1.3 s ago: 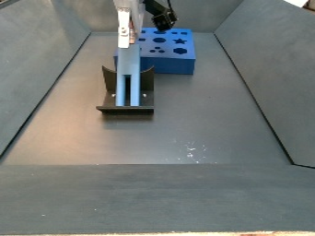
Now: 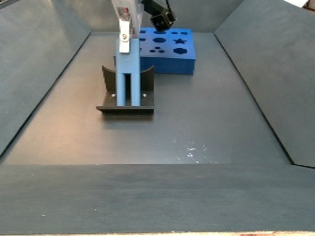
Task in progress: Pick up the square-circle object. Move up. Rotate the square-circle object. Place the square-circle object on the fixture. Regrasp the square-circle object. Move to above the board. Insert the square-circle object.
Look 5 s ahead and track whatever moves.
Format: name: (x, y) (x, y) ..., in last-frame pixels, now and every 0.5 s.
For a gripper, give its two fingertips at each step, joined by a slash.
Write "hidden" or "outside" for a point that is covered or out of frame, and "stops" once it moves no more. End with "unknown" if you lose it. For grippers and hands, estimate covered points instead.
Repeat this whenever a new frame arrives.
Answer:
light blue two-pronged square-circle peg: (128, 71) (140, 49) (152, 28) (160, 13) (169, 1) (180, 0) hidden hidden hidden hidden (176, 0)
gripper: (128, 58)/(125, 52) (136, 39)/(135, 34) (151, 11)/(152, 3) outside outside outside outside outside outside outside outside

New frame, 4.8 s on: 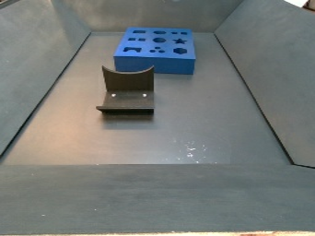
light blue two-pronged square-circle peg: (176, 0) (176, 0) (176, 0) (177, 1) (177, 1) (177, 2) (179, 4) (182, 7) (185, 8) (185, 7) (182, 8)

